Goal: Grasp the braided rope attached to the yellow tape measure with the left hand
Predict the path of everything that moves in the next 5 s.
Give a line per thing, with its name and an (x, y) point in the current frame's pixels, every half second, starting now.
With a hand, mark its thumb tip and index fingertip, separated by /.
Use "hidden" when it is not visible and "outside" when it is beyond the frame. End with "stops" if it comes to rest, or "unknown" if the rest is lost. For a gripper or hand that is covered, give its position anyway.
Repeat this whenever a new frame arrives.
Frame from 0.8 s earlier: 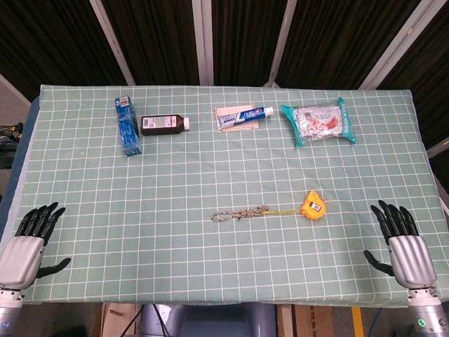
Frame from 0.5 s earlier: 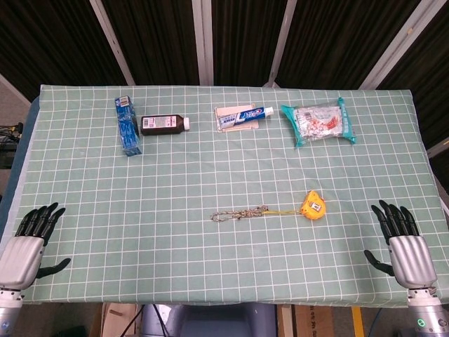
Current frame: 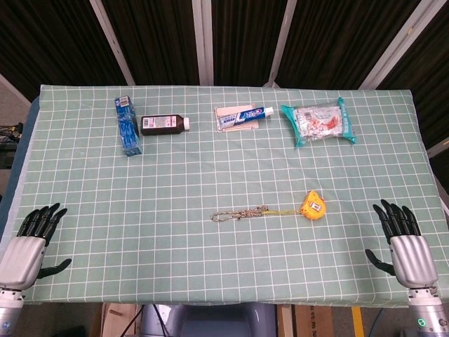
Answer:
yellow tape measure: (313, 206) (313, 206) (313, 206) (313, 206) (313, 206) (313, 206) (313, 206) (313, 206) (313, 206) (311, 206) (294, 206)
braided rope: (240, 213) (240, 213) (240, 213) (240, 213) (240, 213) (240, 213) (240, 213) (240, 213) (241, 213) (238, 210) (222, 201)
left robot hand: (71, 260)/(67, 209) (74, 249)/(73, 199) (121, 227)/(129, 190) (166, 213)/(174, 190) (195, 214)/(202, 199) (210, 220)/(216, 209) (215, 222)/(219, 215) (216, 223)/(219, 217) (218, 221)/(219, 218) (214, 214)/(215, 212) (195, 200)/(196, 197)

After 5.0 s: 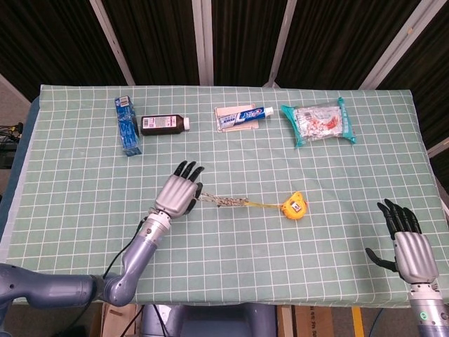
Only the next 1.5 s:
yellow tape measure: (294, 206) (249, 205) (198, 203) (184, 203)
braided rope: (222, 201) (176, 192) (120, 189) (114, 202)
left robot hand: (195, 200)/(196, 197) (148, 190)/(149, 187) (92, 186)/(93, 183) (78, 212)/(83, 184)

